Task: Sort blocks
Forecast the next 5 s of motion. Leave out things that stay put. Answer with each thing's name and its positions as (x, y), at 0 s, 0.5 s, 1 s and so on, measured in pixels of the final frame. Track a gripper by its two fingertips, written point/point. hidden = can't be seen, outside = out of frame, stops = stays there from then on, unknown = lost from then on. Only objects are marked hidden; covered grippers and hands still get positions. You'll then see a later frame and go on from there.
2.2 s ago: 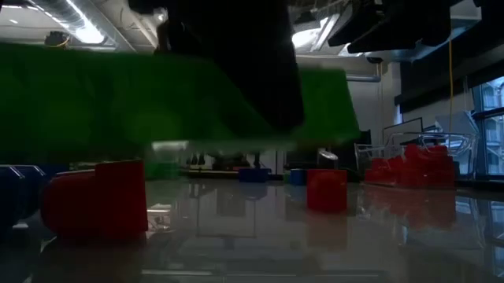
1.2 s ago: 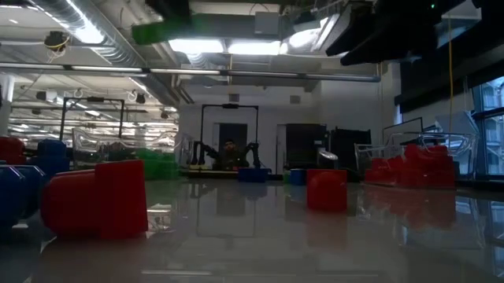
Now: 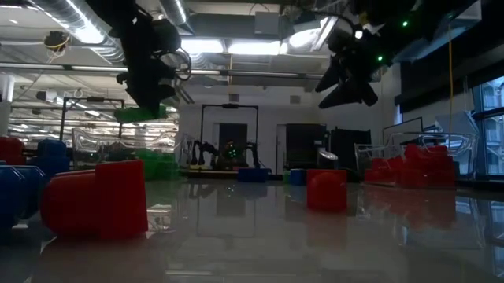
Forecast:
long green block: (140, 114) (123, 156) (112, 163) stops
small green block: (292, 177) (292, 177) (292, 177) (292, 177) (292, 177) (291, 177) (291, 170) (293, 155) (243, 90) (190, 74) (175, 92)
robot's left gripper: (147, 114)/(154, 118) (139, 114)/(152, 117) (203, 70)/(214, 67) (232, 58)/(240, 51) (216, 66)/(222, 56) (194, 68)/(197, 58) (192, 72)/(196, 62) (192, 72)/(196, 61) (186, 64)/(190, 53) (157, 54)/(161, 44) (157, 53)/(161, 42)
robot's right gripper: (319, 107)/(316, 92) (316, 120)/(311, 104) (310, 113)/(308, 98) (306, 138)/(299, 121) (308, 166)/(292, 151) (304, 180)/(288, 164) (296, 176)/(288, 170) (294, 158)/(293, 158) (246, 95)/(245, 94) (195, 77)/(195, 76) (179, 93)/(180, 92)

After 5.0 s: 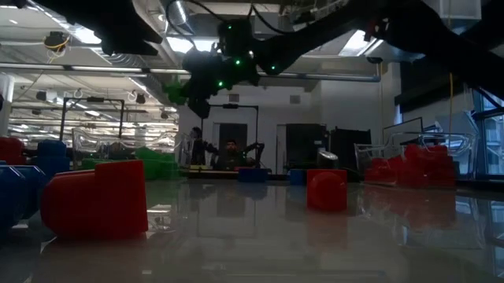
small green block: (175, 92) (174, 98) (178, 112) (170, 149) (163, 169) stops
robot's left gripper: (157, 53)/(161, 42) (157, 52)/(162, 42) (157, 54)/(161, 44) (154, 68)/(161, 62) (153, 69)/(161, 63) (153, 69)/(161, 62) (154, 68)/(162, 61) (151, 73)/(160, 66) stops
robot's right gripper: (179, 93)/(180, 92) (179, 101)/(183, 91) (184, 116)/(187, 105) (183, 105)/(187, 94) (203, 73)/(203, 63) (305, 35)/(293, 37) (424, 73)/(395, 77) outside outside outside outside

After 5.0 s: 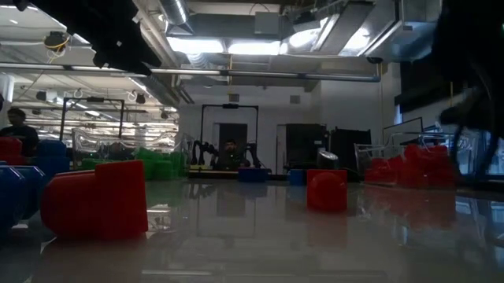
small green block: hidden hidden hidden hidden hidden hidden (289, 48) (221, 67) (198, 87) (188, 96) (181, 145)
robot's right gripper: outside (446, 103)/(442, 103) outside outside outside (474, 130)/(438, 130) (275, 56)/(269, 55) (218, 74)/(222, 71) (189, 90)/(195, 87) (180, 97)/(187, 93) (178, 101)/(190, 94)

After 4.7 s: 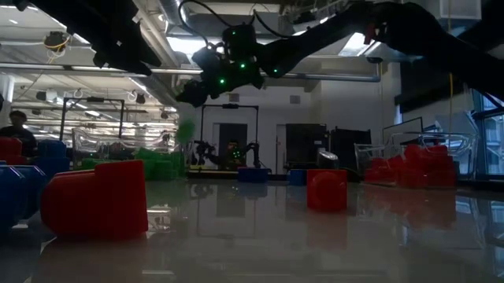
small green block: (185, 132) (178, 153) (175, 162) stops
robot's left gripper: (151, 73)/(160, 66) (151, 73)/(160, 66) (151, 73)/(160, 66) (154, 68)/(162, 59) (156, 63)/(163, 53) (159, 57)/(166, 45) (162, 53)/(168, 41) stops
robot's right gripper: (179, 99)/(190, 93) (186, 89)/(195, 83) (257, 48)/(248, 51) outside/(337, 11) outside outside outside outside outside outside outside

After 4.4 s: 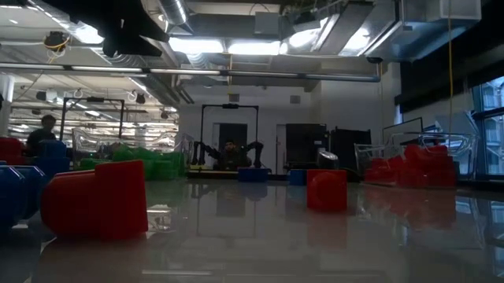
green block: hidden hidden hidden hidden hidden (404, 101) (275, 94) (242, 90) (209, 86) (191, 99) (184, 122)
robot's right gripper: outside outside outside outside outside (432, 122)/(395, 119) (289, 113)/(278, 106) (222, 89)/(224, 84) (203, 98)/(207, 93) (180, 100)/(186, 95) (175, 102)/(183, 95)

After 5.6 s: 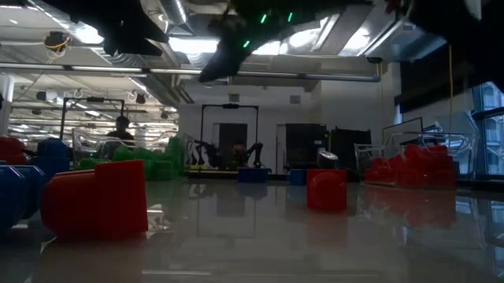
robot's right gripper: (199, 80)/(202, 73) (312, 7)/(297, 16) (494, 14)/(426, 33) outside outside outside outside outside outside outside (340, 82)/(318, 85)

